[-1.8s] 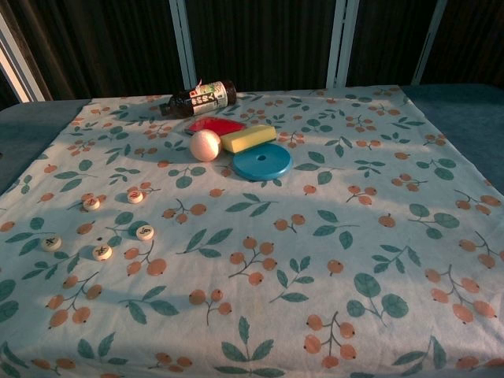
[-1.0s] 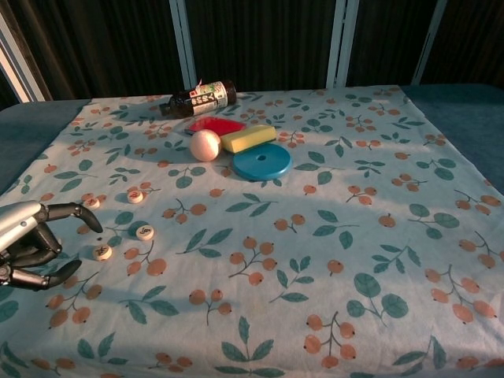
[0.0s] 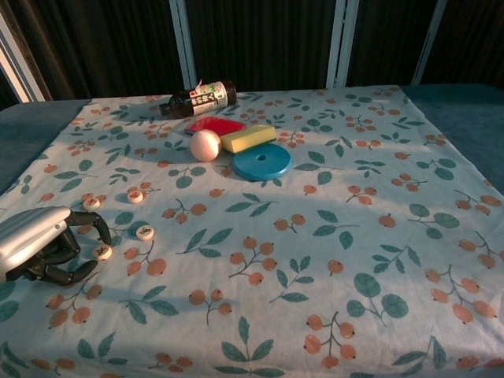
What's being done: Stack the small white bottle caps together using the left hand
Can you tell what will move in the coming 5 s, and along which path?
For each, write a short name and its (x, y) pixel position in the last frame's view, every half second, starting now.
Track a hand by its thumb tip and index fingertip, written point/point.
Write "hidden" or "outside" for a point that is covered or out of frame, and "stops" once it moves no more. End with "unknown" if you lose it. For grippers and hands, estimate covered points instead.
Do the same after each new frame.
small white round cap with black character: (102, 252) (102, 249) (47, 216) (48, 235) (50, 239) (52, 240) (53, 240) hidden hidden hidden hidden
left robot hand: (96, 262)/(109, 243) (101, 258)/(110, 241) (46, 224)/(55, 208) (46, 243)/(57, 227) (48, 246)/(58, 230) (48, 246)/(61, 227) (73, 238)/(88, 215) (121, 239)/(135, 214) (144, 241)/(154, 220) (144, 240)/(152, 224) (140, 239)/(148, 225)

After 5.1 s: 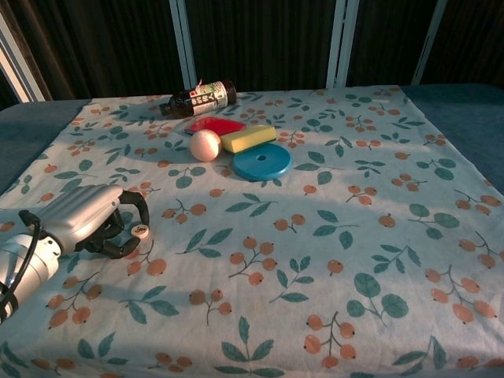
small white round cap with black character: (140, 232) (87, 193) (68, 213) (56, 226) (52, 231) (51, 234) stops
left robot hand: (139, 239)/(146, 224) (85, 202)/(94, 184) (66, 222)/(75, 205) (54, 234)/(63, 217) (50, 239)/(59, 223) (48, 243)/(58, 226) (47, 241)/(60, 218) (58, 236)/(75, 221) (56, 244)/(72, 234) (50, 251)/(64, 243) (45, 252)/(60, 244)

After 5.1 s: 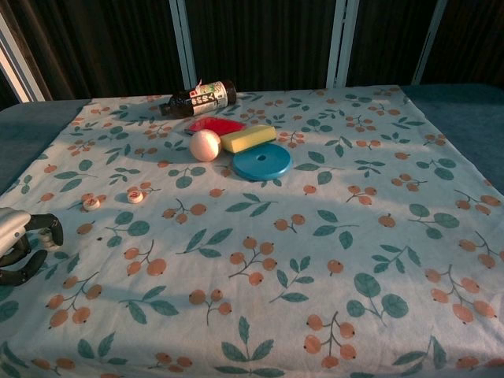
small white round cap with red character: (91, 204) (91, 204) (91, 204) (91, 204) (91, 204) (92, 204) (93, 203) (92, 189) (61, 205) (46, 218) (45, 225)
left robot hand: (45, 252)/(59, 244) (84, 205)/(98, 188) (110, 182)/(119, 168) (98, 198)/(106, 184) (85, 208)/(93, 195) (89, 210)/(98, 197) (91, 210)/(98, 197) (89, 195)/(97, 182) (57, 213)/(68, 198) (41, 225)/(53, 210) (40, 233)/(52, 217)

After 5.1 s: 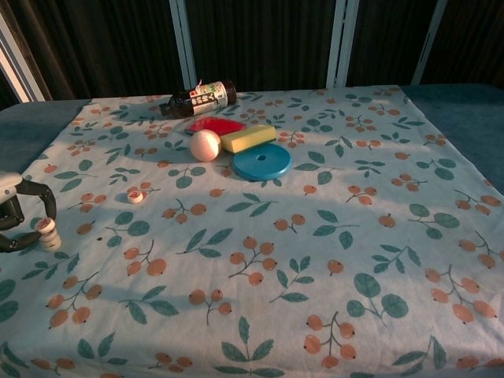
small white round cap with red character: (135, 197) (135, 197) (135, 197) (135, 197) (135, 197) (135, 197) (135, 197) (135, 197) (136, 191) (95, 200) (64, 210)
left robot hand: (40, 234)/(52, 218) (42, 237)/(53, 222) (41, 236)/(59, 214) (81, 195)/(99, 169) (117, 190)/(131, 164) (126, 202)/(139, 178) (130, 206)/(139, 188) (133, 205)/(138, 191) (134, 198)/(140, 184) (91, 208)/(101, 192) (59, 219)/(70, 202)

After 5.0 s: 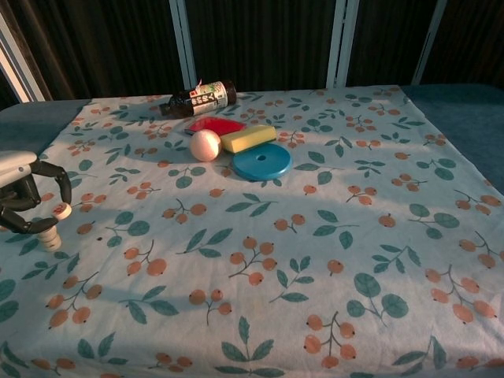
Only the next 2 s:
small white round cap with red character: (62, 211) (46, 219) (43, 221) stops
left robot hand: (57, 220)/(68, 203) (42, 228)/(53, 210) (38, 229)/(49, 212) (37, 232)/(50, 213) (37, 232)/(58, 206)

